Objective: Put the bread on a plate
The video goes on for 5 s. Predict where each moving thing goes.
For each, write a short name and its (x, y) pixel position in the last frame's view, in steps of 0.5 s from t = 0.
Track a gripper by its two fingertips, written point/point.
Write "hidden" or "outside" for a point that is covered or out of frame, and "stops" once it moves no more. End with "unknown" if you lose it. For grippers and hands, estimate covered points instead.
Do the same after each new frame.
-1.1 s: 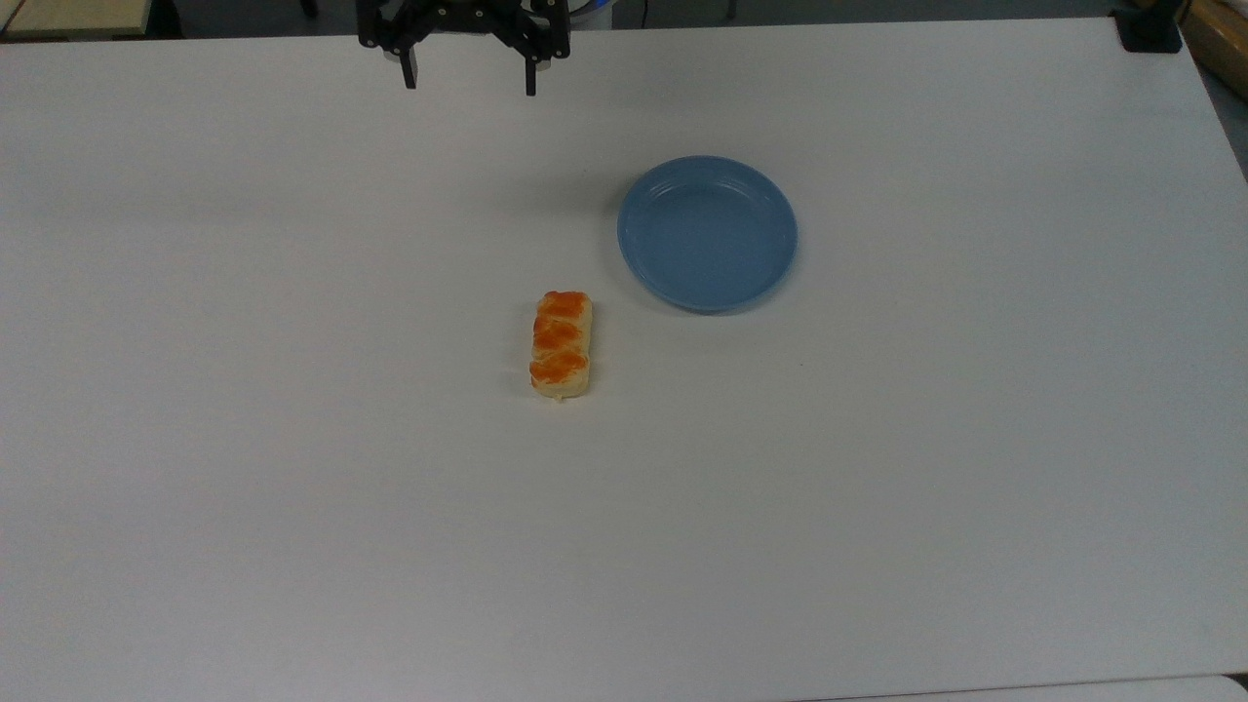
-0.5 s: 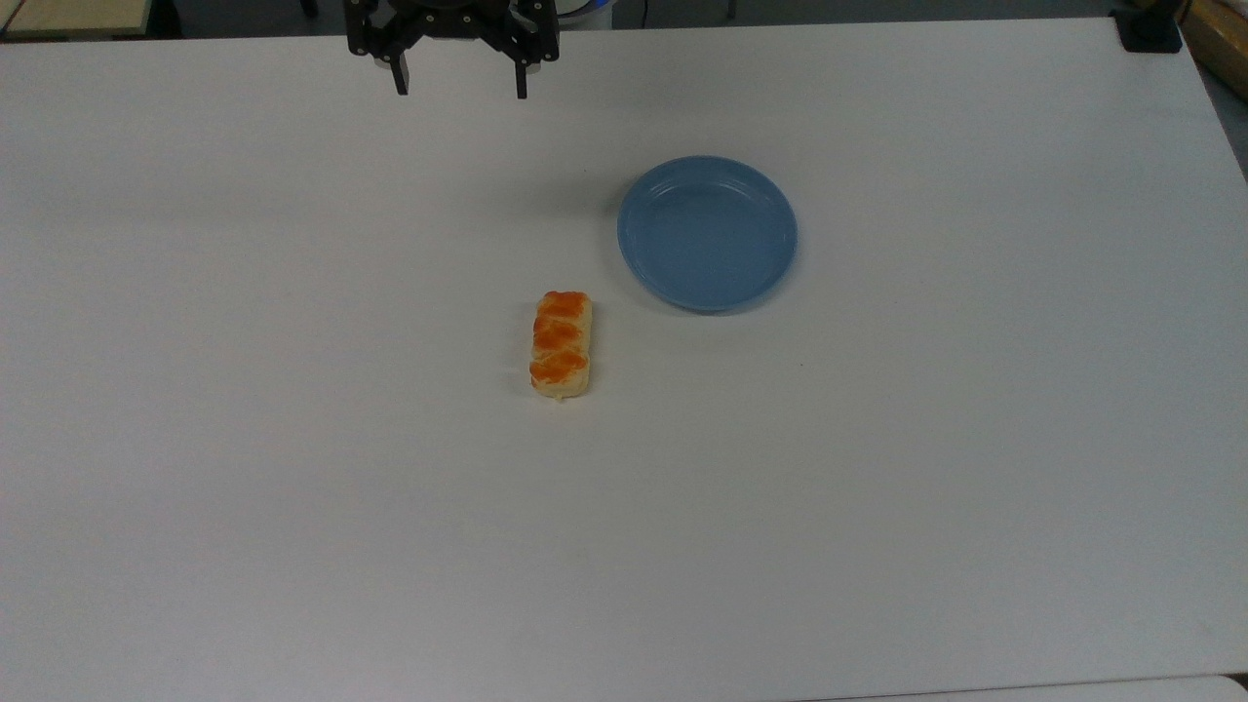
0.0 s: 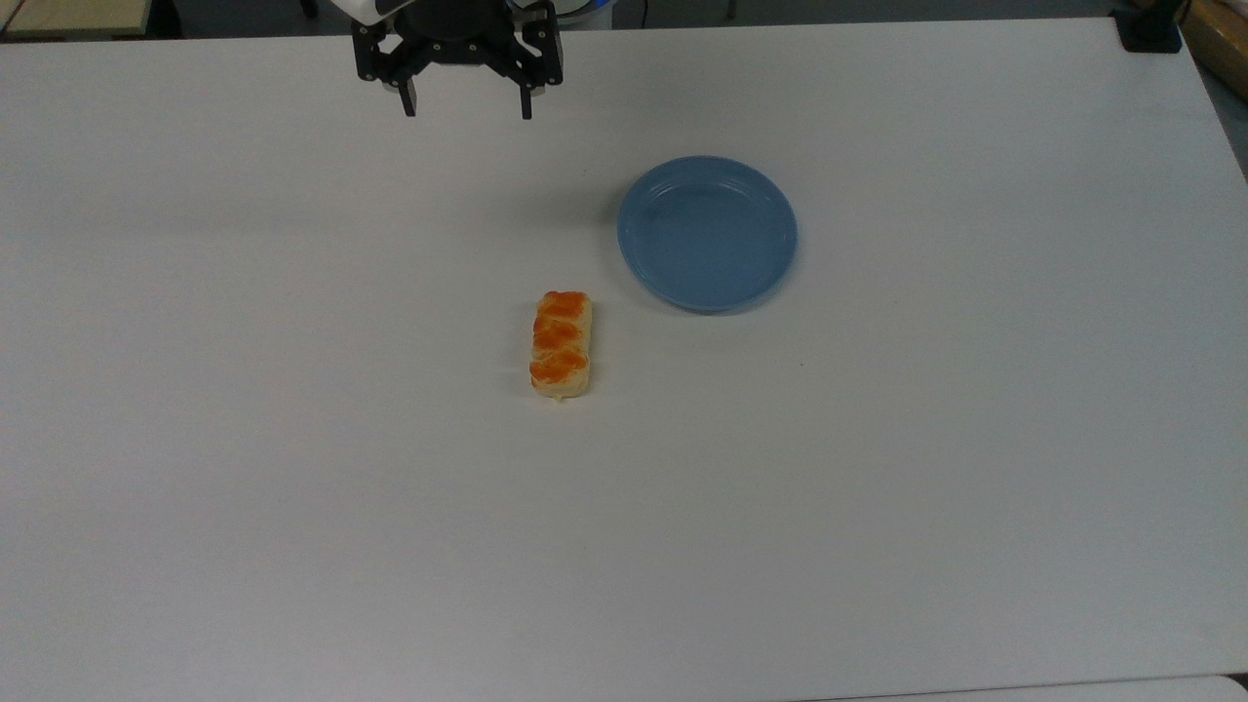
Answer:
golden bread roll: (562, 345) (562, 345) (562, 345) (564, 345) (565, 347) (565, 352) (580, 300) (678, 248) (709, 242) stops
black two-finger gripper: (411, 115)/(527, 119) (465, 232)/(569, 232) (511, 307)/(603, 309) (530, 338)/(602, 339) (539, 344)/(594, 344) (543, 347)/(590, 347) (555, 291)/(601, 291) (652, 246)/(701, 243) (671, 236)/(733, 231) (639, 216)/(731, 208) (497, 179)/(603, 187)

